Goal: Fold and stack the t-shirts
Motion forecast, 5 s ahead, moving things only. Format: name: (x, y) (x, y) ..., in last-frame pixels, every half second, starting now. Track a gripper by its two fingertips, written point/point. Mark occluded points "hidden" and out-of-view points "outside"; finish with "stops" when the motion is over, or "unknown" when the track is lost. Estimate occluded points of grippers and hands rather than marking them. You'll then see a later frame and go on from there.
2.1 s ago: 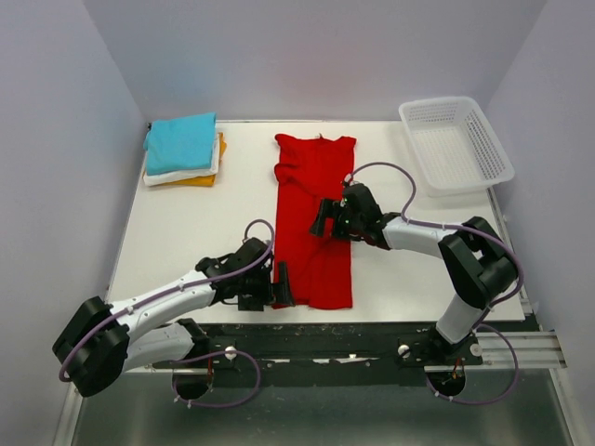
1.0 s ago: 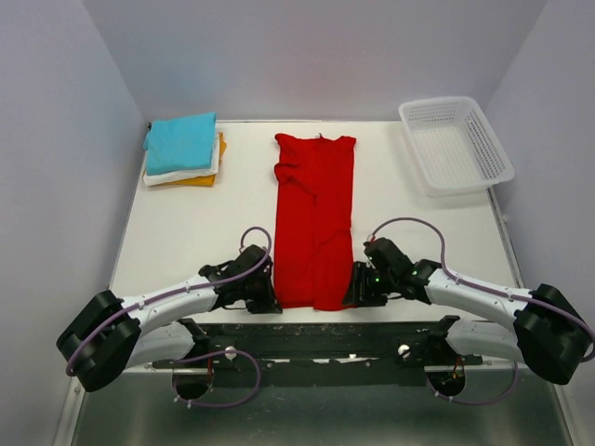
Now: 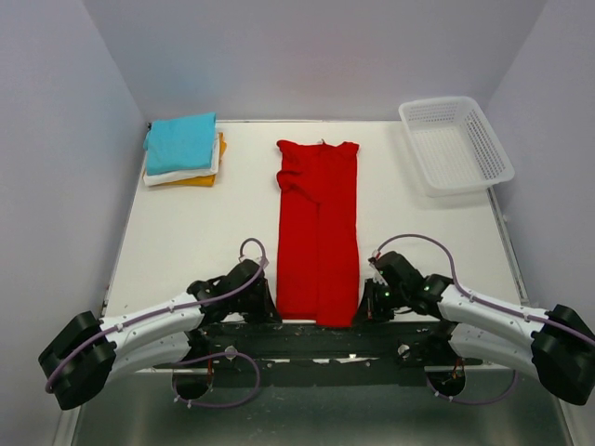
red t-shirt: (318, 233) (318, 225) (319, 208) (319, 211) (319, 209) (319, 204) (319, 197) (319, 196) (319, 196) (319, 205) (320, 232)
robot's left gripper: (280, 319)/(281, 319) (291, 289)/(291, 289) (289, 250)/(290, 250) (275, 272)/(287, 269) (285, 261)/(286, 261) (285, 231)/(285, 231) (280, 203)/(280, 203) (265, 208)/(292, 201) (269, 243)/(288, 236) (285, 244)/(285, 244) (286, 285)/(286, 285)
robot's right gripper: (353, 322)/(353, 322) (344, 281)/(344, 281) (339, 242)/(339, 242) (345, 278)/(345, 278) (345, 276)/(345, 276) (352, 221)/(352, 221) (356, 195)/(356, 195) (345, 181)/(371, 191) (344, 230)/(365, 239) (356, 244)/(357, 245) (363, 279)/(363, 279)

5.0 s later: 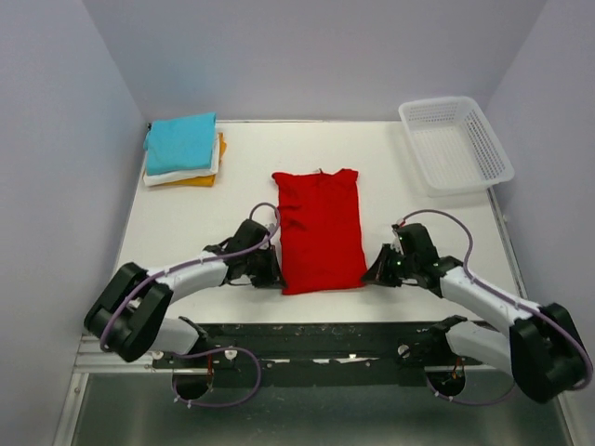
red t-shirt: (320, 232) (320, 235) (318, 213) (316, 202) (315, 201) (315, 202) (318, 218) (323, 236) (327, 236) (321, 219) (284, 177)
robot's left gripper: (286, 284)/(286, 284) (299, 269)/(299, 269) (287, 209)/(288, 209) (274, 179)/(275, 179) (263, 171)/(285, 156) (292, 203)/(315, 193) (290, 240)/(313, 232) (280, 230)/(307, 225) (280, 245)/(301, 238) (308, 241)/(309, 241) (257, 156)/(258, 156)
robot's right gripper: (363, 279)/(363, 279) (365, 254)/(365, 254) (355, 191)/(355, 191) (349, 169)/(349, 169) (335, 155)/(356, 165) (316, 164)/(331, 177) (326, 187)/(343, 201) (355, 175)/(376, 188) (385, 187)/(406, 205) (390, 188)/(412, 206) (397, 189)/(420, 206)

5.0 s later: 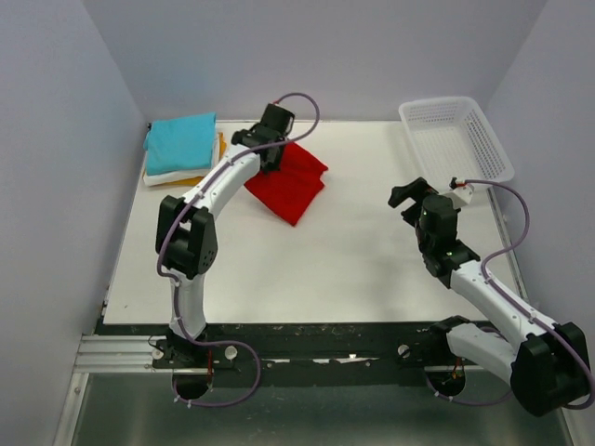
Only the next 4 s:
red t-shirt: (287, 180) (233, 139) (213, 125) (202, 119) (191, 123) (189, 135) (187, 136) stops
robot's left gripper: (264, 165)/(265, 165) (199, 122)/(201, 123) (193, 123)/(194, 124) (182, 115)/(183, 115) (173, 117)/(174, 117) (162, 126)/(163, 126) (143, 129)/(165, 130) (126, 119)/(159, 112) (189, 148)/(220, 138)
robot's right gripper: (397, 188)/(420, 206) (397, 195)/(422, 212) (395, 197)/(421, 213) (395, 198)/(421, 214) (394, 199)/(420, 215) (392, 201)/(418, 217) (389, 199)/(415, 215) (389, 197)/(415, 213) (401, 194)/(426, 211)

